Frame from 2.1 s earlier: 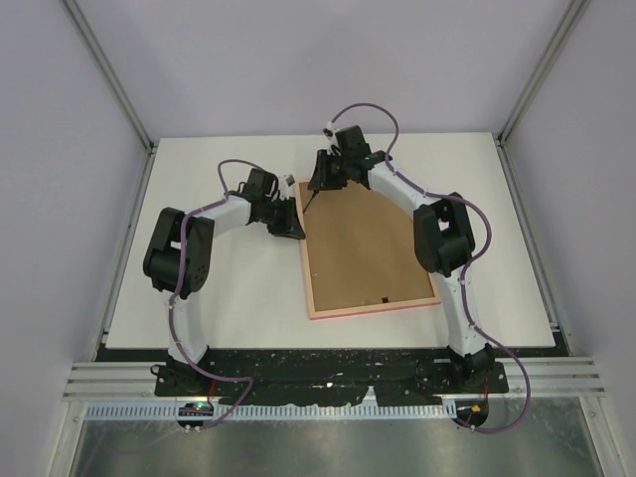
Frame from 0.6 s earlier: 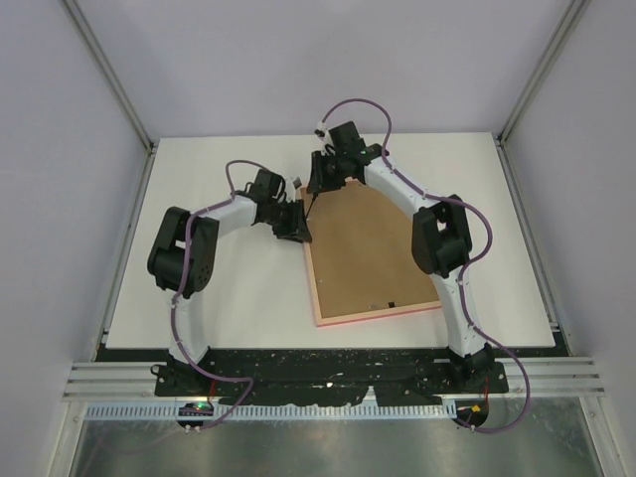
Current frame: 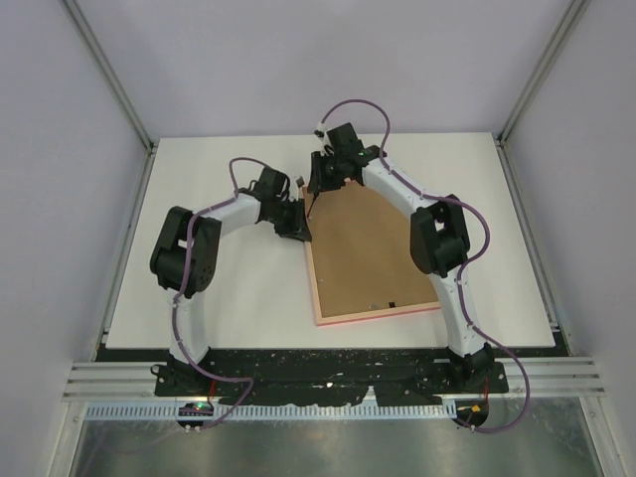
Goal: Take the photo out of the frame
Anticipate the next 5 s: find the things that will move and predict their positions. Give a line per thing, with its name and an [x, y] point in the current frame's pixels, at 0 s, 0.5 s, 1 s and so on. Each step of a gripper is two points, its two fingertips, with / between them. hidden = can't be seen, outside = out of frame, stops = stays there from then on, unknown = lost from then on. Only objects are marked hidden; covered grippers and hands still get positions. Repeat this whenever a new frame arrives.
red-handled screwdriver: [316, 194] [315, 193] [315, 193] [315, 193] [316, 195] [317, 197] [318, 203] [332, 214] [347, 233] [343, 228] [337, 229]
robot's left gripper: [305, 239]/[310, 238] [302, 236]/[306, 236] [301, 236]/[305, 236] [301, 236]/[305, 236] [301, 236]/[304, 236] [301, 236]/[304, 236] [301, 236]/[304, 236] [295, 236]/[306, 235] [286, 210]/[312, 214] [268, 222]/[293, 237] [271, 219]/[295, 232]
robot's right gripper: [309, 191]/[315, 191] [307, 191]/[314, 190] [307, 193]/[313, 192] [308, 194]/[314, 193] [310, 196]/[316, 195] [310, 197]/[316, 195] [312, 201]/[318, 200] [320, 211]/[327, 209] [339, 225]/[345, 221] [333, 227]/[336, 222] [329, 227]/[333, 221]

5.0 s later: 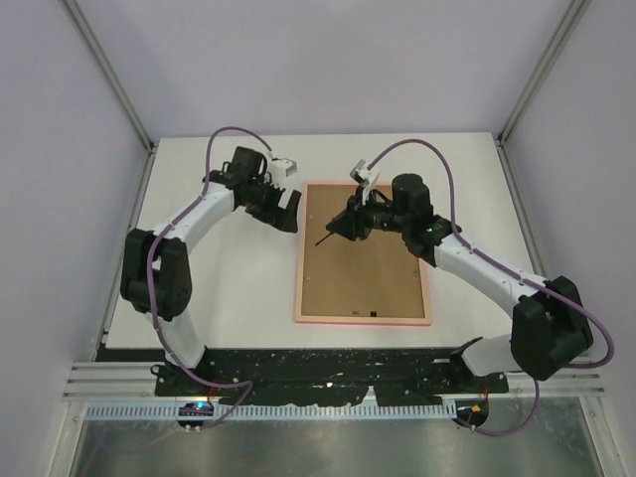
red-handled screwdriver: [337, 230] [334, 234] [331, 239] [328, 243] [322, 253] [319, 254] [316, 257] [314, 257] [314, 255] [317, 249] [318, 246]
robot's left gripper: [273, 218]/[297, 230] [284, 231]/[309, 239] [286, 237]/[310, 244] [296, 241]/[309, 244] stops
robot's right gripper: [328, 226]/[332, 221] [326, 229]/[331, 225] [323, 234]/[328, 230] [319, 240]/[324, 236] [313, 250]/[318, 247] [309, 251]/[314, 248] [306, 256]/[309, 252] [307, 254]/[311, 250] [303, 251]/[308, 247] [309, 240]/[314, 237] [308, 246]/[313, 243]

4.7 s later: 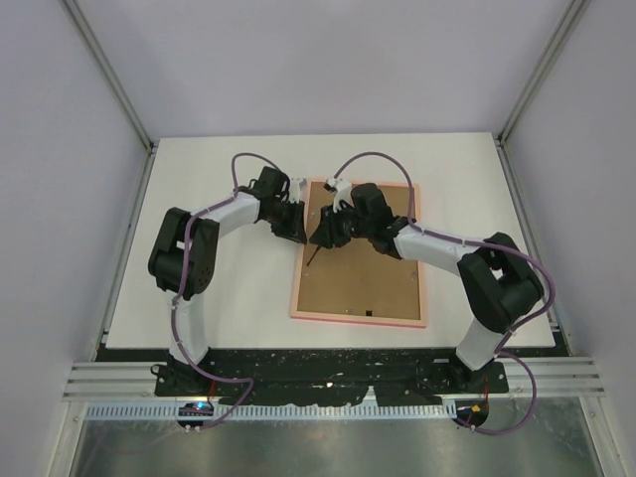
red-handled screwdriver: [321, 244] [316, 248] [311, 251] [308, 255] [314, 261] [351, 232] [437, 229] [465, 237] [463, 231] [458, 225] [458, 225]
robot's right gripper: [311, 240]/[316, 237] [306, 247]/[311, 244] [301, 250]/[305, 246] [297, 257]/[300, 251] [299, 271]/[301, 265] [319, 255]/[322, 250] [444, 214]/[450, 212] [454, 233]/[460, 232] [457, 217]/[465, 218] [454, 215]/[467, 216] [449, 215]/[470, 216]

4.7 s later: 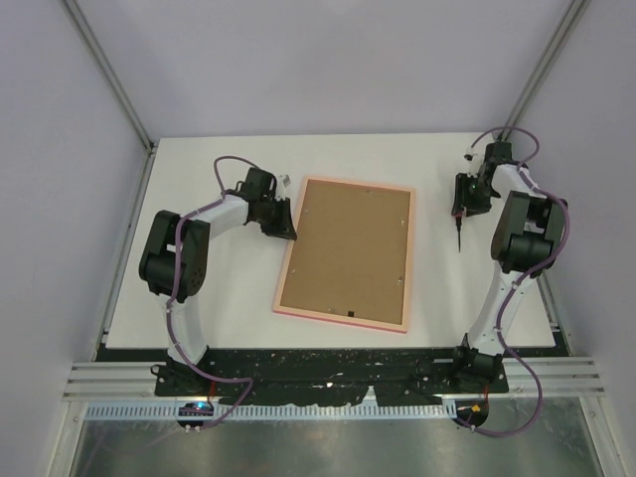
pink picture frame: [350, 252] [350, 252] [350, 252] [350, 252] [350, 252] [349, 251] [348, 248] [348, 246] [347, 249] [344, 246] [338, 233]
robot's left gripper: [290, 237]/[294, 237] [288, 237]/[295, 237] [272, 230]/[297, 230] [252, 208]/[281, 217] [224, 226]/[254, 237] [224, 230]/[254, 243] [224, 233]/[253, 247] [226, 232]/[255, 247] [226, 232]/[255, 248] [230, 232]/[257, 250] [253, 244]/[265, 283]
robot's right gripper: [454, 215]/[467, 216] [445, 200]/[469, 195] [371, 266]/[381, 244] [352, 318]/[353, 295] [358, 329]/[358, 309] [358, 326]/[359, 307] [357, 325]/[359, 302] [360, 325]/[363, 303] [358, 316]/[358, 312] [355, 317]/[356, 314] [348, 288]/[349, 285]

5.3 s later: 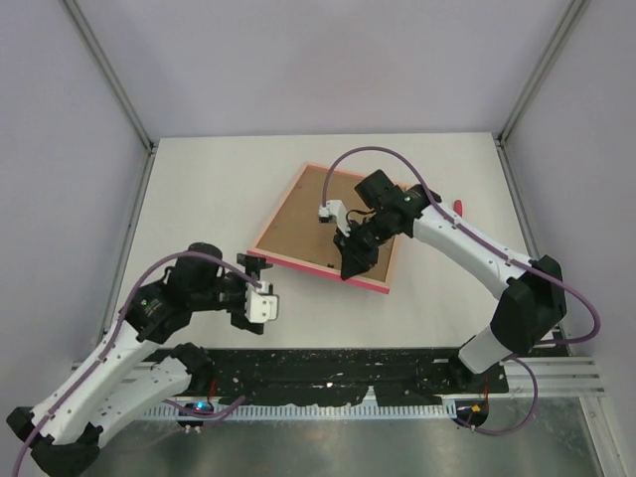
pink picture frame: [335, 225] [335, 223] [335, 224] [332, 224] [332, 223] [333, 219] [335, 216] [335, 215] [333, 212] [336, 211] [341, 210]
robot's left gripper: [272, 266]/[270, 308] [279, 242]/[279, 275] [284, 251]/[284, 257] [283, 252]/[283, 259] [281, 250]/[281, 257] [283, 242]/[284, 250] [288, 238]/[289, 246] [287, 238]/[287, 246] [285, 233]/[286, 241] [284, 221]/[286, 229] [284, 210]/[286, 219]
robot's right gripper: [343, 275]/[344, 272] [343, 267]/[344, 265] [347, 267]/[348, 264] [355, 254]/[359, 232] [420, 239]/[433, 200] [425, 267]/[435, 233] [405, 247]/[417, 214] [386, 236]/[394, 204] [380, 225]/[384, 208] [382, 219]/[386, 206] [384, 219]/[387, 207]

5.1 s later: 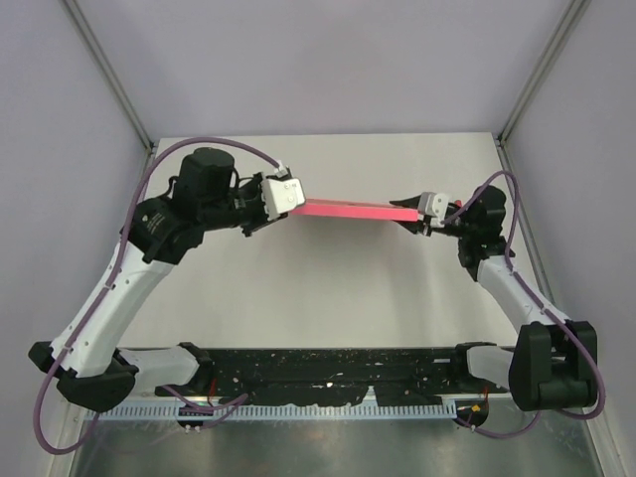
pink picture frame: [343, 210] [326, 210] [316, 229] [317, 234] [322, 231] [328, 229] [336, 231] [343, 233] stops
mountain landscape photo: hidden [326, 212] [316, 230] [317, 235] [322, 234] [329, 233] [336, 236] [340, 235] stops
robot's left gripper: [284, 204]/[287, 213] [290, 161]/[305, 192] [270, 155]/[295, 194] [241, 164]/[270, 198] [243, 178]/[270, 208] [248, 200]/[272, 228] [250, 218]/[276, 237] [263, 230]/[290, 244] [266, 220]/[295, 234] [273, 232]/[299, 247] [276, 241]/[297, 254]
robot's right gripper: [384, 214]/[387, 203] [373, 219]/[375, 208] [367, 216]/[369, 208] [366, 213]/[369, 210] [369, 209]/[373, 210] [372, 214]/[378, 216] [382, 218]/[389, 220] [390, 207]/[403, 206] [399, 214]/[414, 212] [400, 226]/[419, 224] [398, 234]/[416, 232]

